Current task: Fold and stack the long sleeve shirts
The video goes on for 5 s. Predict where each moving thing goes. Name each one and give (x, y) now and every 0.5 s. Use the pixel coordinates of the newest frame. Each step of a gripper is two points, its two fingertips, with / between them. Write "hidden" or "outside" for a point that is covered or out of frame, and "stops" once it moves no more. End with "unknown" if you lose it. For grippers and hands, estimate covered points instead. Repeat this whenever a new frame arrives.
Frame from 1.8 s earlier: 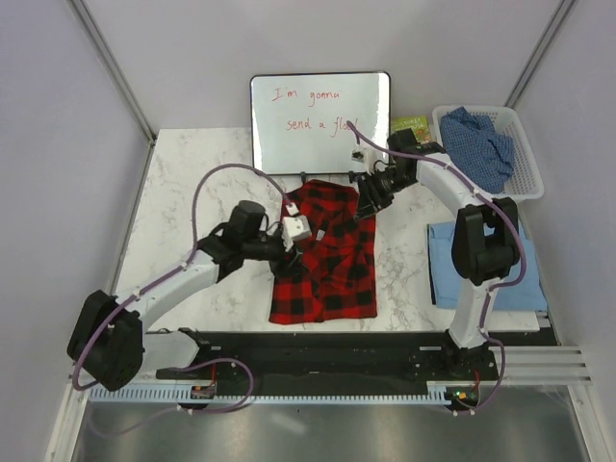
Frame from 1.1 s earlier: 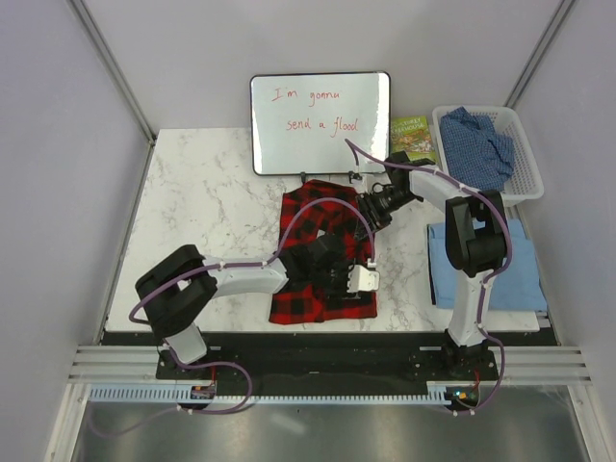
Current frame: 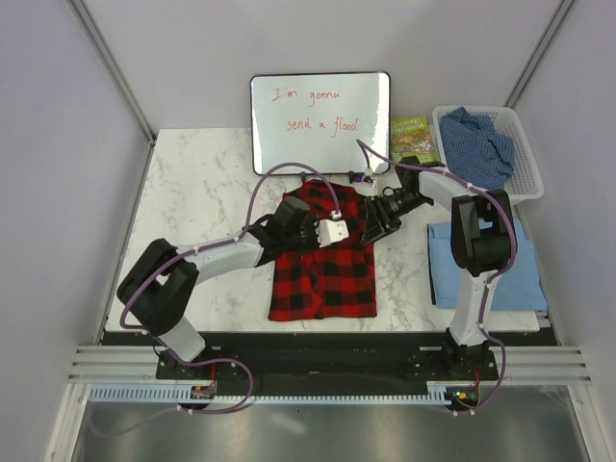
robot's left gripper: (318, 237)/(320, 244) (288, 215)/(294, 227) (281, 240)/(289, 252) (287, 245)/(289, 250) (292, 245)/(292, 245) (278, 218)/(287, 228) (307, 287)/(316, 287) (308, 271)/(315, 268) (308, 305)/(315, 299) (300, 258)/(306, 275) (318, 265)/(324, 286)
robot's right gripper: (363, 243)/(369, 242) (359, 241)/(367, 239) (352, 249)/(361, 246) (359, 248)/(359, 248) (369, 246)/(369, 246) (368, 242)/(379, 237) (343, 282)/(348, 280) (345, 274)/(349, 274) (343, 311)/(347, 313) (338, 277)/(341, 274) (323, 260)/(328, 258)

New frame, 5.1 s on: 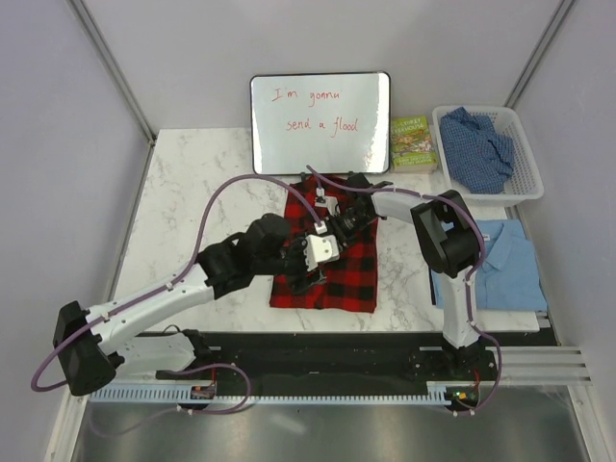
red and black plaid shirt: (328, 244) (328, 245) (327, 253) (325, 270) (327, 274) (326, 268) (320, 281) (316, 290) (318, 285) (321, 277) (321, 275)
robot's left gripper: (320, 257)/(325, 280) (308, 291)/(307, 312) (315, 301)/(314, 307) (315, 324)/(315, 324) (320, 302)/(320, 302) (320, 246)/(320, 246) (318, 259)/(318, 259) (315, 265)/(315, 265) (320, 251)/(320, 251) (322, 238)/(322, 239) (310, 215)/(312, 233)
robot's right gripper: (323, 262)/(327, 260) (322, 262)/(326, 260) (321, 263)/(325, 262) (318, 282)/(326, 277) (325, 222)/(337, 211) (329, 233)/(332, 230) (329, 259)/(332, 256) (324, 227)/(329, 222) (325, 251)/(326, 250) (326, 251)/(327, 250) (334, 205)/(340, 199)

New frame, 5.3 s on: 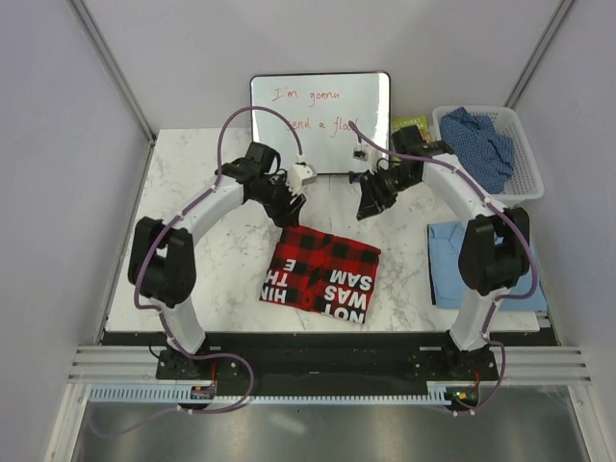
red and black plaid shirt: (321, 275) (320, 269) (319, 252) (319, 251) (318, 236) (318, 231) (318, 231) (312, 246) (312, 248) (312, 248) (321, 262)
robot's left gripper: (292, 212)/(299, 226) (296, 230)/(296, 230) (274, 209)/(282, 211) (300, 278)/(311, 272) (294, 268)/(304, 260) (266, 210)/(279, 205) (255, 234)/(264, 228) (258, 240)/(258, 240) (257, 223)/(257, 223) (264, 231)/(264, 231) (274, 242)/(274, 242)
robot's right gripper: (358, 218)/(362, 214) (357, 265)/(360, 262) (354, 213)/(360, 207) (328, 270)/(338, 272) (342, 247)/(352, 242) (336, 218)/(345, 206) (348, 216)/(357, 209) (340, 276)/(347, 270) (297, 198)/(305, 183) (281, 205)/(291, 189) (288, 230)/(294, 219)

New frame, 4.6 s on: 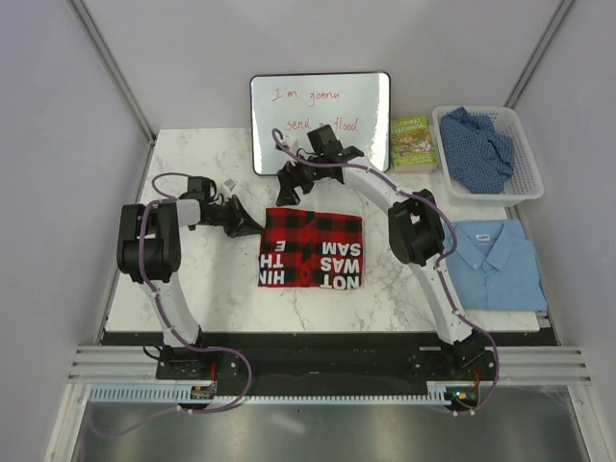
red and black plaid shirt: (312, 248) (323, 264) (341, 287) (346, 295) (346, 295) (345, 295) (342, 295) (342, 295) (344, 295) (327, 251) (327, 253)
robot's left gripper: (264, 230)/(264, 230) (277, 247)/(277, 247) (282, 250)/(282, 250) (291, 271)/(291, 271) (291, 278)/(291, 278) (292, 278)/(292, 278) (289, 277)/(289, 276) (259, 254)/(269, 246) (254, 234)/(269, 224) (243, 234)/(258, 224) (219, 209)/(236, 201)
robot's right gripper: (279, 204)/(289, 188) (291, 233)/(296, 222) (317, 263)/(321, 250) (303, 264)/(305, 252) (301, 264)/(301, 259) (296, 267)/(296, 267) (289, 267)/(289, 266) (311, 253)/(316, 237) (365, 287)/(366, 284) (329, 225)/(328, 217) (290, 250)/(291, 240)

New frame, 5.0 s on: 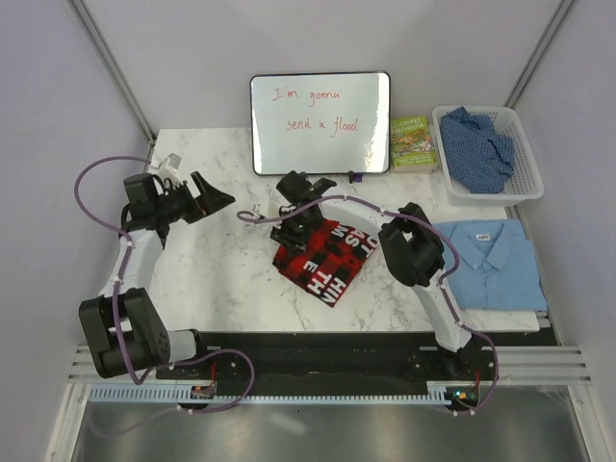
red and black plaid shirt: (327, 253) (364, 257) (366, 256) (348, 240) (323, 220) (299, 200) (307, 229) (317, 260) (318, 258) (321, 267) (319, 268)
robot's left gripper: (217, 207)/(234, 199) (256, 254)/(270, 245) (299, 259)/(313, 251) (327, 261)/(339, 251) (334, 258)/(334, 258) (293, 195)/(293, 195) (310, 238)/(310, 238) (329, 280)/(331, 297) (291, 307)/(290, 325) (266, 263)/(273, 277) (261, 230)/(273, 234)
robot's right gripper: (292, 255)/(293, 245) (345, 281)/(341, 268) (355, 240)/(360, 231) (356, 245)/(363, 239) (355, 245)/(362, 239) (356, 215)/(371, 208) (374, 207)/(390, 206) (388, 215)/(404, 217) (329, 205)/(339, 193) (350, 263)/(357, 254) (336, 262)/(339, 250)

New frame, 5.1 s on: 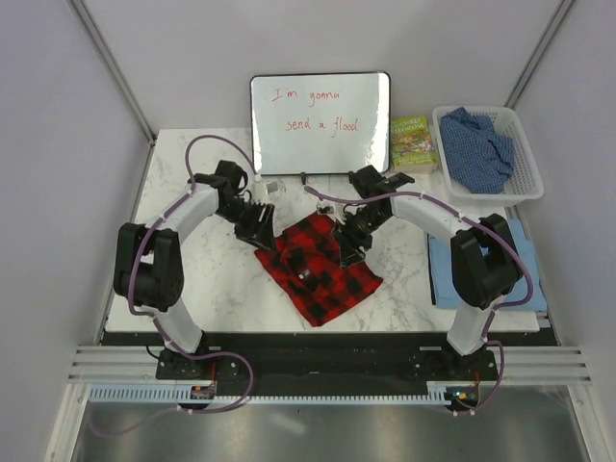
red and black plaid shirt: (319, 269) (319, 265) (320, 262) (319, 262) (317, 261) (316, 259) (312, 263) (303, 279) stops
robot's left gripper: (265, 247)/(275, 249) (283, 245)/(286, 244) (276, 198)/(288, 196) (262, 281)/(276, 275) (273, 280)/(273, 280) (275, 278)/(275, 278) (267, 269)/(267, 269) (263, 240)/(266, 241) (241, 242)/(252, 240) (245, 264)/(256, 262) (246, 269)/(256, 268)
robot's right gripper: (341, 267)/(344, 256) (336, 308)/(337, 299) (317, 246)/(320, 233) (342, 282)/(344, 273) (340, 287)/(343, 279) (327, 278)/(331, 267) (341, 248)/(346, 239) (338, 311)/(341, 299) (341, 262)/(351, 252) (342, 268)/(351, 260) (344, 270)/(348, 266)

